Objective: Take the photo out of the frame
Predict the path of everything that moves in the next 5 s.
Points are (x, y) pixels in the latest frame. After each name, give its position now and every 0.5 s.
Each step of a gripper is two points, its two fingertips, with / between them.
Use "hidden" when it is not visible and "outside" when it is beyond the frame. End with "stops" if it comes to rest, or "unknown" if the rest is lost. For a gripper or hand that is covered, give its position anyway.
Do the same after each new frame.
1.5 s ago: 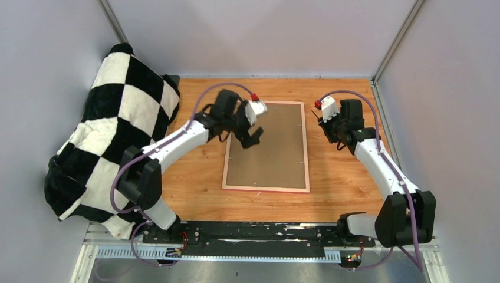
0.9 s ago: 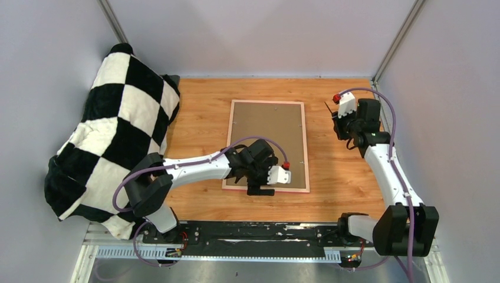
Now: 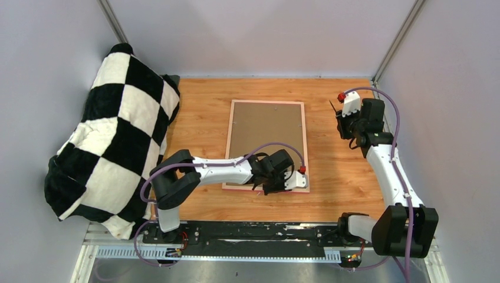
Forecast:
pink wooden picture frame: (267, 145) (274, 143) (281, 140) stops
red-handled screwdriver: (337, 113) (338, 114) (340, 114) (328, 120) (312, 128) (296, 136) (296, 141) (296, 144) (296, 145) (296, 145) (297, 138)
robot's left gripper: (277, 188)/(277, 192) (302, 182)/(302, 184) (302, 148)/(312, 163) (252, 99)/(270, 109) (269, 115)/(278, 125) (278, 127)/(281, 140) (281, 131)/(282, 141) (283, 135)/(284, 139) (283, 138)/(283, 141) (283, 139)/(283, 139) (283, 133)/(283, 133)
robot's right gripper: (339, 127)/(343, 125) (339, 128)/(344, 126) (342, 128)/(346, 126) (322, 128)/(326, 127) (293, 139)/(295, 137) (291, 146)/(291, 144) (290, 150)/(290, 148) (289, 153)/(289, 152) (289, 154)/(289, 152) (289, 153)/(289, 150) (292, 151)/(292, 145)

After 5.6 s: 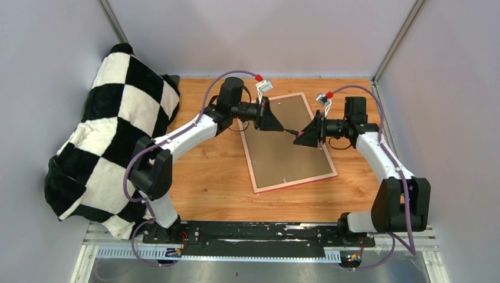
red-handled screwdriver: (299, 134) (299, 133) (299, 131) (299, 133) (295, 135) (291, 134) (279, 132) (272, 130) (271, 130) (270, 130) (268, 134)
robot's left gripper: (283, 128)/(283, 128) (283, 128)/(283, 128) (285, 126)/(285, 126) (286, 127)/(286, 127) (273, 114)/(276, 115) (236, 96)/(249, 97) (226, 91)/(243, 95) (233, 93)/(246, 100) (237, 98)/(246, 103) (236, 105)/(245, 108) (238, 105)/(244, 107)
robot's right gripper: (294, 141)/(296, 136) (294, 135)/(295, 132) (294, 134)/(295, 130) (294, 133)/(294, 131) (293, 136)/(294, 135) (292, 137)/(295, 135) (271, 130)/(274, 128) (267, 131)/(271, 131) (265, 130)/(269, 129) (265, 131)/(269, 130) (264, 136)/(267, 135)

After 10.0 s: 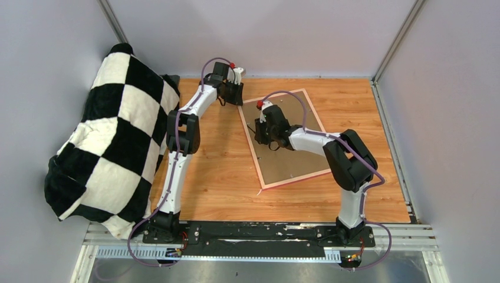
robot's right gripper: (256, 137)/(260, 136) (255, 139)/(259, 138) (255, 139)/(258, 138) (255, 138)/(258, 138) (253, 138)/(256, 138) (263, 129)/(266, 129) (261, 133)/(265, 133) (259, 136)/(263, 135) stops

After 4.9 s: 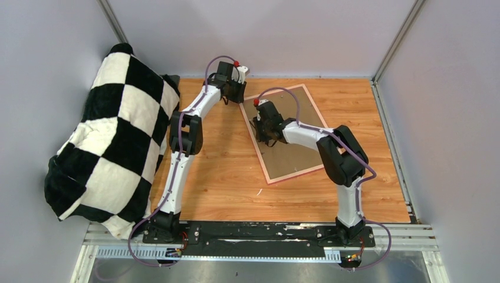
red-handled screwdriver: (259, 131) (258, 131) (260, 129) (263, 127) (262, 122) (260, 117) stops
robot's right gripper: (258, 137)/(262, 136) (257, 136)/(260, 136) (258, 130)/(261, 130) (262, 131)/(266, 130) (261, 130)/(265, 129) (261, 120)/(265, 118) (265, 119)/(267, 116) (267, 115)/(267, 111) (269, 115)/(268, 111) (272, 116)/(271, 113) (273, 117)/(272, 113)

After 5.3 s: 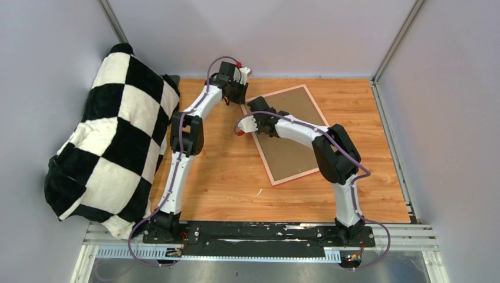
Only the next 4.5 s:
pink wooden picture frame: (291, 132) (291, 132) (291, 132) (291, 132) (291, 132) (291, 132) (282, 130) (278, 129) stops
red-handled screwdriver: (259, 119) (273, 121) (285, 133) (284, 153) (283, 160) (286, 155) (288, 150) (284, 154) (279, 159) (279, 162)
robot's left gripper: (242, 102)/(245, 103) (242, 102)/(245, 103) (242, 102)/(245, 103) (242, 102)/(245, 103) (242, 102)/(245, 103) (241, 101)/(244, 103) (229, 106)/(232, 106) (215, 111)/(221, 111) (218, 112)/(225, 112) (221, 111)/(226, 111)
robot's right gripper: (274, 117)/(273, 113) (278, 113)/(279, 109) (293, 139)/(296, 136) (283, 159)/(286, 157) (282, 166)/(285, 165) (285, 164)/(288, 162) (288, 157)/(291, 155) (284, 160)/(287, 158) (279, 166)/(282, 163) (281, 169)/(284, 167)

